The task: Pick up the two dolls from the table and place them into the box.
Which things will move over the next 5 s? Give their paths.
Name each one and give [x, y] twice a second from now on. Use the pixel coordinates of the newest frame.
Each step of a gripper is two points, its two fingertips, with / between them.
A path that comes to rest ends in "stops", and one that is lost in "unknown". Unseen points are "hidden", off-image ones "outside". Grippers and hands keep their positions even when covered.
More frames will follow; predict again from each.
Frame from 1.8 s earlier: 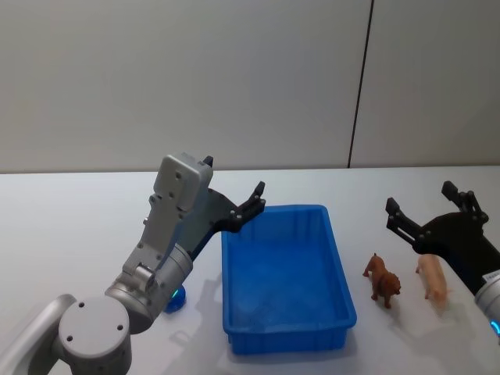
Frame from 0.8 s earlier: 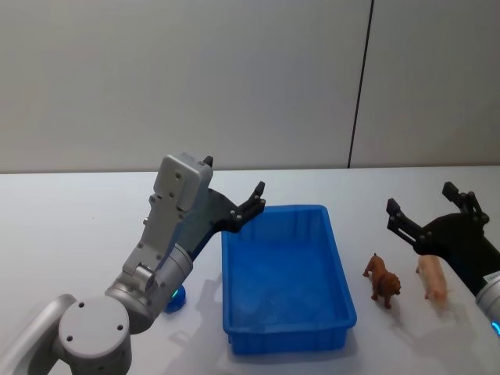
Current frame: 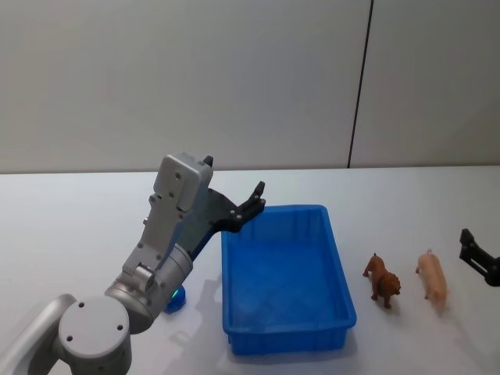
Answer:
pink toy pig: [433, 279] [433, 279] [433, 279] [433, 279] [433, 279] [432, 279] [431, 271] [429, 252] [427, 206] [403, 170] [363, 191]
robot's right gripper: [465, 237]/outside [457, 246]/outside [428, 256]/[477, 250] [417, 260]/[466, 256] [407, 265]/[454, 261] [411, 265]/[440, 263] [416, 265]/[433, 264] [414, 240]/[432, 238] [410, 195]/[428, 191] [381, 157]/[400, 153] [335, 171]/[351, 165]

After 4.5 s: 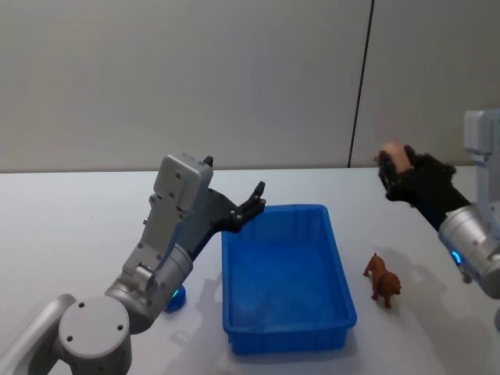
pink toy pig: [403, 170] [363, 191] [325, 220] [293, 274] [259, 288] stops
robot's right gripper: [381, 157]/[400, 153] [335, 171]/[351, 165] [309, 209]/[324, 204] [292, 225]/[318, 215] [284, 230]/[324, 214] [320, 202]/[363, 189] [350, 219]/[395, 209] [369, 254]/[416, 243] [390, 275]/[439, 263] [391, 289]/[439, 277] [382, 293]/[428, 278]

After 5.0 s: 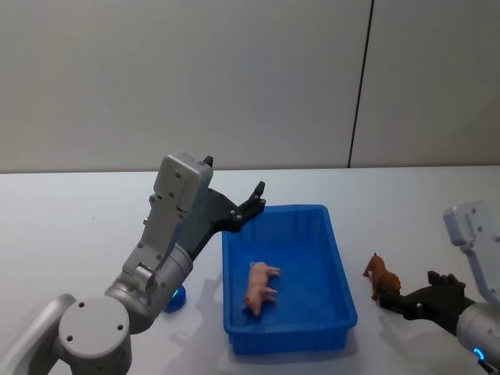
brown toy lion: [383, 280] [383, 280] [382, 279] [380, 277] [381, 270] [387, 235] [369, 229] [346, 230] [323, 243] [302, 273] [281, 303]
robot's right gripper: [382, 293]/[428, 278] [371, 293]/[416, 279] [361, 293]/[403, 278] [366, 290]/[390, 281] [369, 284]/[388, 277] [377, 249]/[397, 242] [359, 218]/[378, 210] [334, 231]/[351, 223] [313, 256]/[333, 248] [298, 267]/[335, 253] [299, 249]/[338, 234]

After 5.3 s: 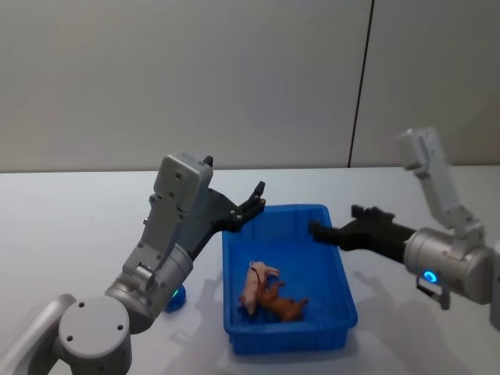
robot's left gripper: [210, 158]/[260, 183] [210, 158]/[259, 183] [197, 156]/[247, 180] [155, 179]/[207, 200] [139, 231]/[190, 251] [142, 277]/[188, 298] [143, 293]/[187, 313] [145, 287]/[188, 305] [148, 279]/[190, 295] [151, 277]/[192, 293] [155, 278]/[189, 291]
robot's right gripper: [315, 225]/[355, 210] [354, 208]/[399, 196] [386, 206]/[433, 197] [395, 206]/[444, 198] [398, 206]/[447, 198] stops

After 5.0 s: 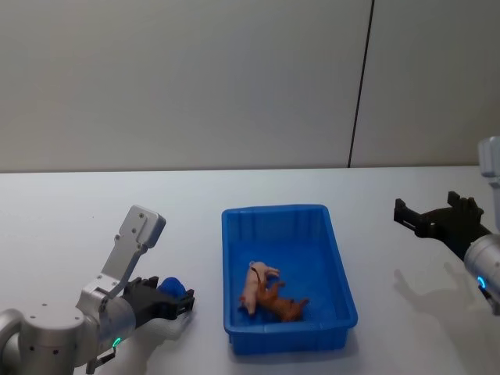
round blue toy: [171, 294] [168, 279] [164, 264] [178, 222] [216, 203] [256, 214] [295, 224] [328, 235] [334, 248] [341, 261] [343, 275]
robot's left gripper: [155, 278]/[189, 291] [161, 278]/[184, 287] [157, 252]/[176, 259] [174, 211]/[189, 217] [216, 193]/[227, 198] [262, 197]/[269, 203] [310, 215]/[315, 220] [334, 227]/[338, 232] [341, 231]/[344, 236] [343, 232]/[346, 237] [341, 225]/[355, 246]

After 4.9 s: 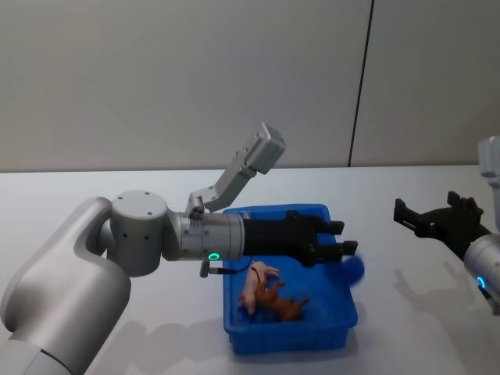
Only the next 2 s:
round blue toy: [346, 271] [330, 293] [320, 306] stops
robot's left gripper: [342, 227]/[353, 244] [336, 218]/[357, 251] [309, 198]/[337, 232] [270, 178]/[304, 209] [254, 172]/[291, 202]

